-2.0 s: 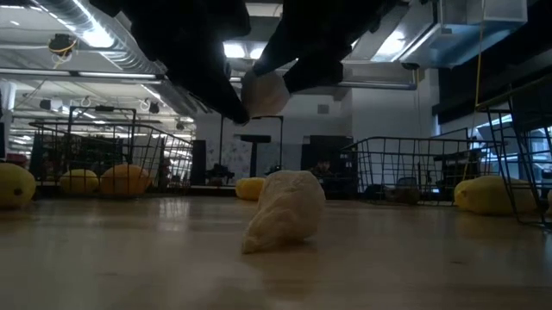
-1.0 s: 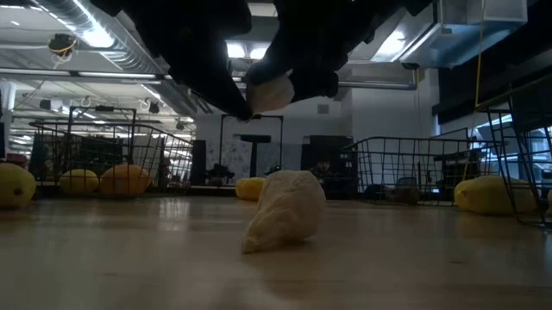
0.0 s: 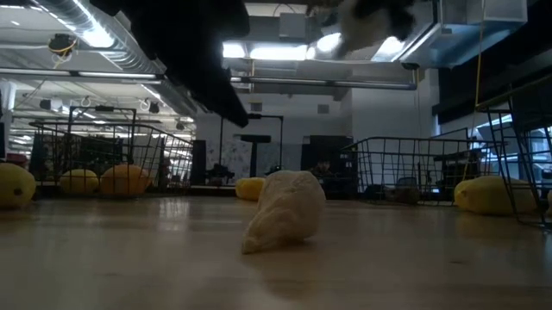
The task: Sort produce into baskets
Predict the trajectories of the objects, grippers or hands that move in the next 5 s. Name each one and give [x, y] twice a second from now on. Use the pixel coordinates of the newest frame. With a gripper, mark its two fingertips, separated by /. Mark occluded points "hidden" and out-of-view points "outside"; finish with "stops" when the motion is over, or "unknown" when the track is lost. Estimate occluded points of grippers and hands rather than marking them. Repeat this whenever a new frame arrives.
small white garlic bulb: [363, 23] [489, 18] hidden hidden hidden hidden hidden hidden hidden hidden hidden
robot's left gripper: [246, 124]/[243, 118] [246, 124]/[243, 118] [250, 123]/[249, 117] [250, 123]/[249, 118] [249, 124]/[248, 118] [249, 124]/[248, 118] [249, 124]/[248, 118] [249, 124]/[249, 118] [248, 125]/[250, 116] [240, 115]/[229, 100] [210, 142]/[196, 131]
robot's right gripper: [360, 20]/[358, 47] outside/[491, 27] outside outside outside outside outside outside outside/[497, 17] [412, 37]/[382, 65] [350, 125]/[309, 142]

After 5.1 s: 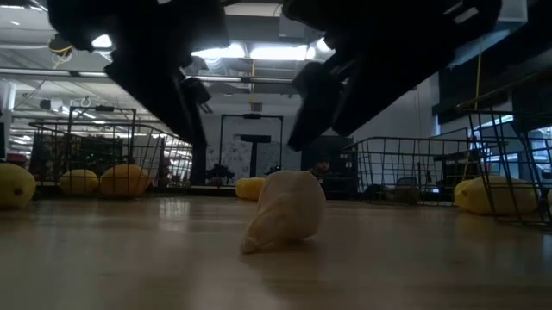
pointed white garlic bulb: [286, 211] [286, 211] [287, 211] [292, 211] [311, 209] [335, 182] [384, 65] [448, 26] hidden hidden hidden
robot's left gripper: [201, 148]/[187, 139] [185, 158]/[170, 150] [185, 157]/[172, 149] [188, 156]/[174, 149] [188, 156]/[175, 148] [190, 156]/[178, 148] [204, 150]/[193, 141] [207, 148]/[196, 139] [214, 149]/[207, 141] [218, 150]/[212, 142] [218, 150]/[213, 142]
robot's right gripper: [341, 133]/[297, 151] [325, 155]/[269, 176] [323, 162]/[258, 189] [316, 181]/[270, 202] [309, 195]/[287, 206] [346, 174]/[330, 180] [388, 49]/[375, 61] [453, 9]/[441, 23] outside/[548, 56] outside outside

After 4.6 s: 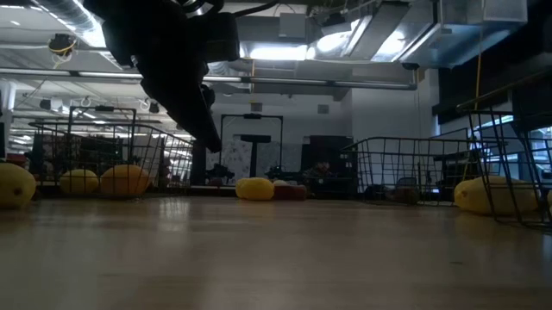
black wire basket: [511, 149] [513, 141] [514, 138] [511, 151] stops
robot's left gripper: [218, 150]/[213, 142] [218, 150]/[213, 142] [218, 150]/[213, 142] [218, 150]/[213, 142] [233, 133]/[229, 123] [173, 68]/[157, 50] [167, 83]/[155, 70] [95, 127]/[64, 118] [50, 152]/outside [29, 173]/outside [27, 185]/outside
robot's right gripper: outside outside outside outside outside/[517, 28] outside/[415, 12] [349, 64]/[358, 69] [328, 68]/[338, 74] stops

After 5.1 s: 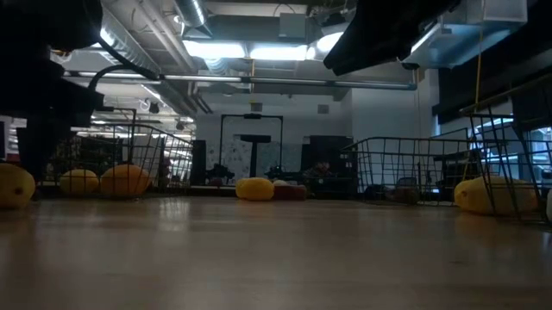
yellow lemon: [14, 185] [16, 185] [55, 127] [128, 60] [152, 66] [142, 95] [133, 123] [126, 143] [118, 160] [108, 167] [98, 174]
robot's left gripper: [28, 185]/outside [25, 186]/outside [77, 127]/[53, 121] [143, 61]/[135, 53] [155, 63]/[163, 66] [135, 95]/[146, 102] [132, 121]/[145, 126] [121, 146]/[129, 153] [122, 154]/[130, 162] [121, 150]/[130, 159] [159, 109]/[169, 105]

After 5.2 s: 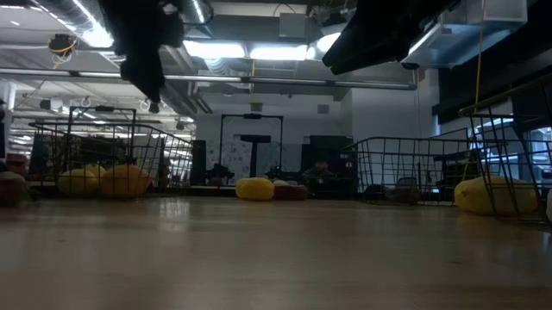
yellow lemon: hidden hidden hidden hidden hidden hidden hidden [8, 171] [72, 122] [152, 61] [146, 88]
robot's left gripper: [159, 102]/[161, 87] [101, 83]/[68, 52] [24, 117]/outside outside outside outside outside outside [97, 126]/[77, 121] [157, 72]/[157, 65] [154, 83]/[162, 84]

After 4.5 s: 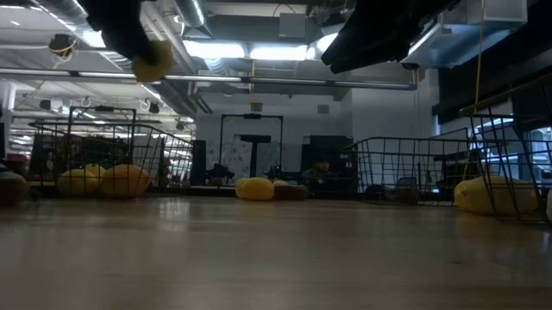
yellow lemon: [152, 61] [146, 88] [140, 114] [136, 134] [134, 149] [133, 164] [138, 178] [141, 183] stops
robot's left gripper: [157, 72]/[157, 65] [154, 83]/[162, 84] [141, 114]/[151, 116] [136, 144]/[146, 148] [131, 161]/[140, 167] [133, 163]/[142, 168] [131, 159]/[143, 167] [146, 120]/[157, 123] [171, 91]/[169, 81] [127, 84]/[115, 62] [46, 137]/[27, 129]

